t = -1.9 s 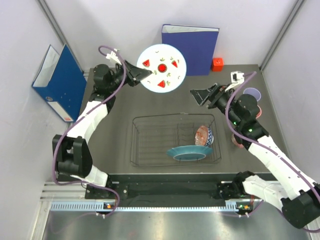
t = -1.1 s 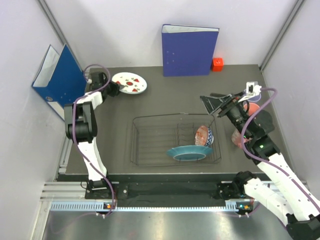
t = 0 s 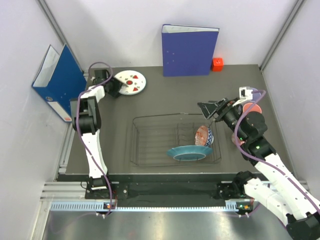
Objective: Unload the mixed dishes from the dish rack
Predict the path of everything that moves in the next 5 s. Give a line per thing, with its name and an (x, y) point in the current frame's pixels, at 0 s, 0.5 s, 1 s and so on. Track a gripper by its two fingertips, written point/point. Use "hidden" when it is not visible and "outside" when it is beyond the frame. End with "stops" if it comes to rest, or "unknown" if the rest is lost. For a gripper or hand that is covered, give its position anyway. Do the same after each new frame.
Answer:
teal scalloped plate: (190, 152) (190, 152) (190, 152) (190, 152) (190, 152) (190, 152) (190, 152) (190, 152) (187, 148) (184, 135) (181, 109)
red and blue patterned bowl: (204, 137) (204, 137) (204, 137) (204, 137) (204, 137) (204, 137) (204, 137) (201, 134) (197, 131) (196, 130) (195, 128)
wire dish rack: (175, 140) (175, 140) (175, 140) (175, 140) (175, 140) (175, 140) (175, 140) (173, 140) (170, 139) (169, 137) (169, 136)
robot's left gripper: (122, 93)/(126, 85) (119, 101)/(126, 88) (130, 75)/(142, 66) (165, 107)/(175, 115) (178, 142)/(181, 160) (179, 139)/(183, 157) (182, 143)/(185, 158) (185, 150)/(185, 154) (184, 151)/(184, 154) (185, 140)/(185, 143) (180, 119)/(180, 123)
robot's right gripper: (199, 102)/(209, 101) (200, 103)/(210, 102) (200, 102)/(211, 101) (206, 100)/(218, 99) (205, 101)/(217, 101) (204, 103)/(215, 103) (204, 104)/(215, 103) (203, 105)/(214, 105) (203, 105)/(214, 105) (203, 105)/(214, 105) (213, 98)/(223, 100)

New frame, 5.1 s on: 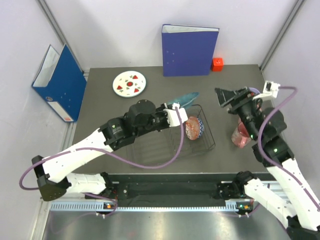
teal scalloped plate: (180, 101) (163, 99) (161, 96) (160, 93) (162, 95) (161, 87) (153, 80) (145, 88) (144, 87) (148, 88) (151, 89)
robot's left gripper: (173, 111)/(175, 115) (162, 109)/(162, 112) (161, 100)/(162, 102) (162, 101)/(163, 104) (165, 104)/(166, 107) (156, 89)/(167, 103) (137, 84)/(154, 94) (127, 99)/(144, 105) (128, 99)/(145, 105) (156, 94)/(156, 94) (158, 94)/(158, 94)
robot's right gripper: (216, 88)/(226, 92) (191, 91)/(202, 97) (179, 91)/(189, 95) (176, 89)/(181, 92) (176, 93)/(177, 93) (176, 87)/(176, 87) (165, 74)/(165, 74) (151, 85)/(152, 86) (152, 86)/(154, 88) (166, 83)/(166, 83) (168, 89)/(168, 89)

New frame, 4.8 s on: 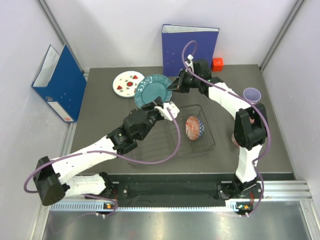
teal scalloped plate: (154, 92) (148, 85) (141, 78) (140, 83) (146, 90) (162, 87) (164, 89) stops
robot's left gripper: (160, 97)/(160, 97) (141, 83)/(141, 83) (106, 83)/(127, 77) (116, 91)/(136, 87) (120, 94)/(139, 91) (122, 96)/(141, 93) (123, 99)/(142, 96) (124, 102)/(142, 100) (130, 102)/(148, 99) (121, 109)/(138, 103) (120, 111)/(137, 104)
robot's right gripper: (168, 89)/(168, 89) (165, 85)/(165, 85) (153, 74)/(153, 74) (153, 82)/(153, 82) (160, 91)/(160, 91) (175, 87)/(175, 87) (174, 86)/(178, 90) (177, 81)/(185, 88) (179, 73)/(192, 75) (199, 119)/(212, 117) (201, 124)/(213, 123)

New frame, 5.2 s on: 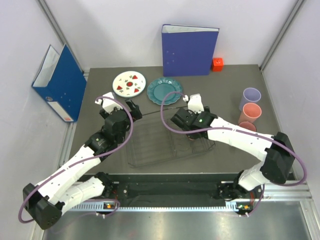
red and blue patterned bowl: (194, 128) hidden hidden (201, 129) (200, 130) (198, 131) stops
wire dish rack: (169, 136) (169, 136) (173, 140) (175, 142) (174, 142) (172, 143) stops
robot's left gripper: (120, 112)/(137, 106) (120, 114)/(137, 108) (120, 114)/(137, 107) (120, 114)/(137, 108) (122, 115)/(139, 108) (121, 118)/(138, 112) (117, 127)/(128, 119) (123, 141)/(133, 134) (115, 144)/(126, 135) (122, 152)/(127, 149) (126, 147)/(126, 147)
robot's right gripper: (198, 124)/(209, 122) (199, 128)/(205, 127) (206, 127)/(206, 127) (209, 124)/(209, 124) (208, 126)/(208, 126) (204, 128)/(204, 128) stops

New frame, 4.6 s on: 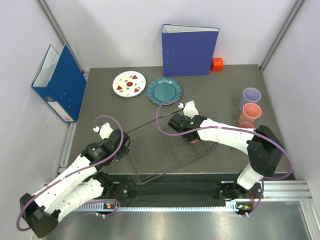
red and blue patterned bowl: (195, 131) (197, 132) (198, 132) (198, 129) (195, 120) (189, 105) (174, 96) (167, 98) (162, 98) stops
wire dish rack: (170, 145) (171, 141) (172, 137) (173, 135) stops
robot's left gripper: (125, 150)/(125, 150) (127, 143)/(127, 143) (129, 135)/(129, 135) (131, 130)/(131, 130) (132, 129)/(132, 129) (122, 122)/(139, 117) (130, 99)/(146, 96) (147, 101)/(159, 100) (154, 106)/(160, 106) (152, 104)/(155, 104) (154, 99)/(157, 99)
robot's right gripper: (203, 128)/(203, 128) (205, 128)/(206, 128) (207, 127)/(207, 127) (206, 123)/(206, 123) (205, 115)/(205, 115) (204, 102)/(205, 102) (187, 95)/(187, 95) (177, 98)/(177, 98) (172, 98)/(172, 98) (171, 98)/(171, 98) (174, 96)/(174, 96)

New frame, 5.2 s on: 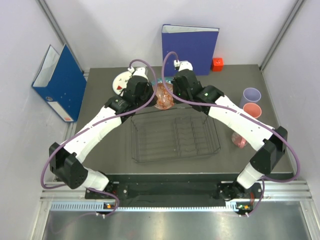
red and blue patterned bowl: (164, 95) (162, 97) (160, 97) (158, 96) (159, 87) (166, 71) (166, 79) (164, 84) (162, 87) stops
robot's left gripper: (154, 99)/(157, 98) (149, 97)/(157, 96) (149, 97)/(151, 97) (149, 98)/(151, 98) (149, 92)/(150, 91) (160, 78)/(162, 77) (162, 88)/(163, 87) (158, 95)/(159, 94) (157, 95)/(159, 93) (154, 96)/(163, 88) (130, 93)/(142, 83)
robot's right gripper: (174, 96)/(174, 96) (171, 97)/(171, 97) (169, 96)/(170, 96) (163, 98)/(173, 96) (179, 88)/(195, 88) (187, 93)/(203, 94) (189, 94)/(204, 95) (188, 95)/(203, 95) stops

